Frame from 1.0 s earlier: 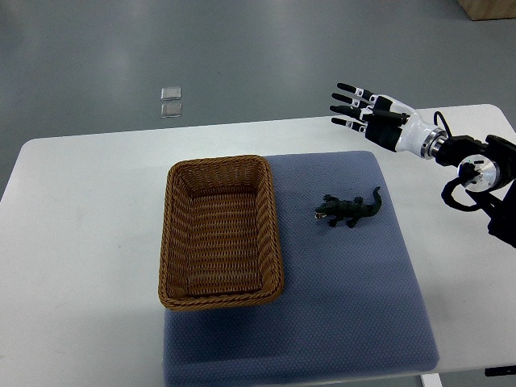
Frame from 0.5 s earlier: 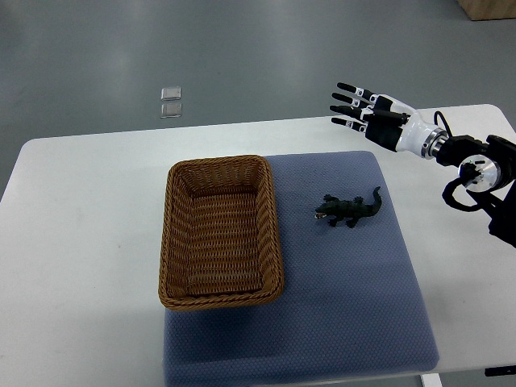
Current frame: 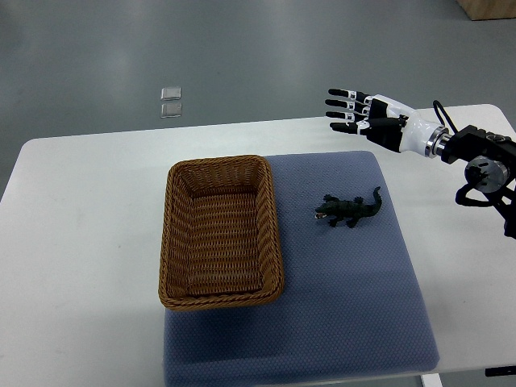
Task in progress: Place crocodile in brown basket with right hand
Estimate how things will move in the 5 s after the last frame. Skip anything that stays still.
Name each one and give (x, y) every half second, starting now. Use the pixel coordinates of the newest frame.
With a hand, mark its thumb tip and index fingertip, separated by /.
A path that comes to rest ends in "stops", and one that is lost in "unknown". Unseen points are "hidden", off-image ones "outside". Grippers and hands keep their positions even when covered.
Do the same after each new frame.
white and black five-fingered robot hand: (349, 126)/(329, 91) (355, 157)/(328, 120) (361, 188)/(326, 148) (367, 219)/(325, 176) (355, 224)/(319, 180) (349, 226)/(318, 190) (349, 223)/(322, 199) (349, 217)/(325, 203) (349, 213)/(326, 204) (349, 212)/(325, 204) (347, 206)/(323, 198)

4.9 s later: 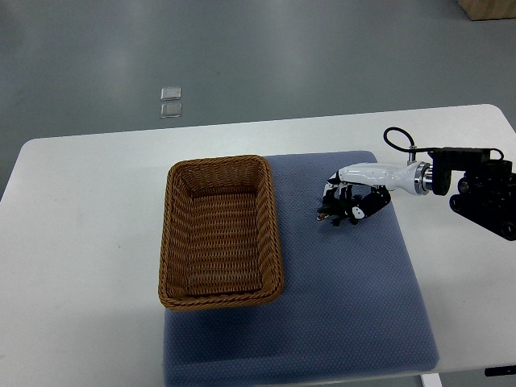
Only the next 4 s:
dark green toy crocodile: (347, 206) (341, 183) (289, 199) (237, 215) (214, 226) (210, 233) (207, 237) stops
white and black five-fingered robot hand: (348, 210)/(324, 202) (342, 187)/(317, 179) (291, 201)/(263, 194) (241, 215)/(210, 210) (237, 201)/(209, 183) (263, 168)/(243, 127) (311, 140)/(296, 97) (358, 131)/(338, 99) (372, 130)/(347, 98)

